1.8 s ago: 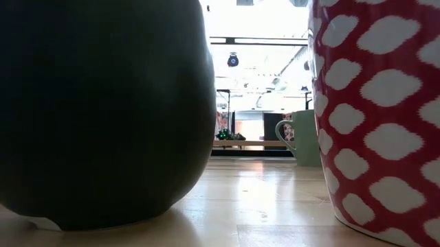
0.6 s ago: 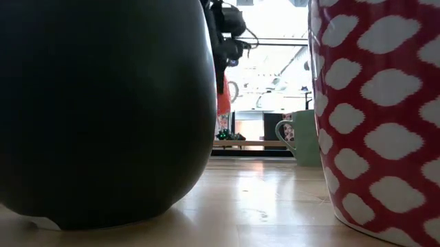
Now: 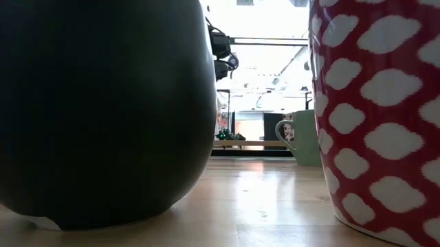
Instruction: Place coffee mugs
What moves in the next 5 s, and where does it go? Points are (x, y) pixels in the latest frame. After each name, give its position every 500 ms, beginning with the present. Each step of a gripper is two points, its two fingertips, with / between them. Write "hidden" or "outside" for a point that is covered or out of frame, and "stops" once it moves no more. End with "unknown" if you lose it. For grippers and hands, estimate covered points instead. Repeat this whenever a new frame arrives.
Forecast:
left gripper: (205, 109)/(200, 107) (205, 115)/(200, 113) (204, 121)/(199, 119) (204, 122)/(199, 120) (204, 123)/(198, 121) (205, 124)/(195, 121) (206, 124)/(192, 121) (204, 112)/(191, 109) (203, 81)/(189, 78) (199, 53)/(185, 50) (194, 33)/(180, 30)

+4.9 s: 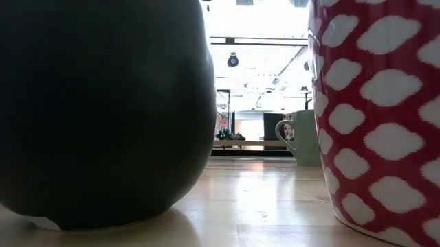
green mug: (307, 138) (307, 138) (307, 138) (307, 138) (307, 138) (307, 138) (307, 138) (307, 138) (307, 138) (303, 137) (285, 125)
right gripper: outside outside outside outside (318, 82)/(334, 82) (313, 101)/(329, 101) (311, 104)/(328, 104) (310, 121)/(326, 121) (310, 129)/(321, 129) (306, 130)/(311, 130) (292, 117)/(297, 117)

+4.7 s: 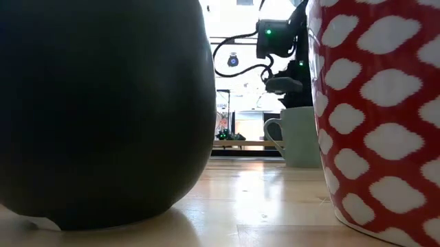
green mug: (300, 137) (274, 117) (248, 81) (233, 67) (237, 96) (242, 105) (240, 110) (239, 118) (234, 120) (231, 121) (230, 123)
right gripper: (302, 130)/(307, 130) (285, 108)/(290, 109) (262, 76)/(267, 78) (246, 68)/(250, 69) (248, 96)/(252, 96) (252, 103)/(257, 104) (251, 107)/(255, 108) (250, 114)/(254, 115) (245, 116)/(249, 117) (239, 115)/(246, 117) (237, 115)/(246, 116)

